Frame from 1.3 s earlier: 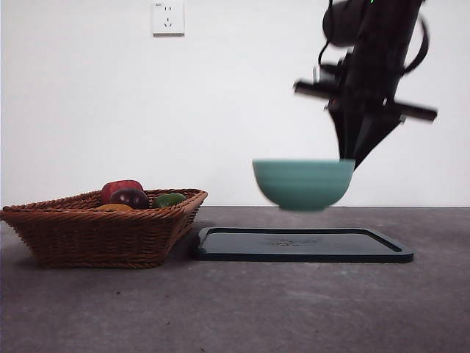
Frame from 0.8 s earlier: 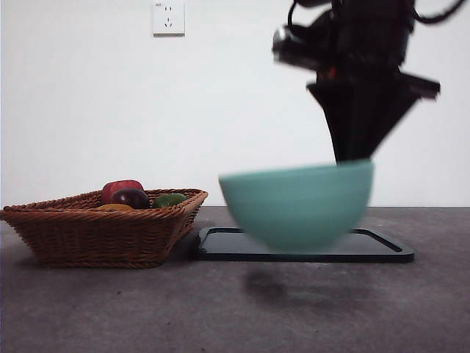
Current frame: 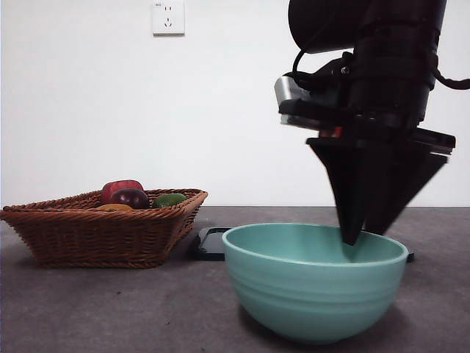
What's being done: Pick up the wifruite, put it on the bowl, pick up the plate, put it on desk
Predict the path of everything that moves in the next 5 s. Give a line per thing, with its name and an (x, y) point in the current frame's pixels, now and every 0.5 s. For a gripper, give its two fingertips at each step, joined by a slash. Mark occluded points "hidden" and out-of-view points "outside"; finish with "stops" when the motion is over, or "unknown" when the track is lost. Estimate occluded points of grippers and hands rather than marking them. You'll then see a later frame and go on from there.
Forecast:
black gripper: (350, 244)/(372, 243) (354, 115)/(444, 133) outside outside outside outside outside outside outside outside outside

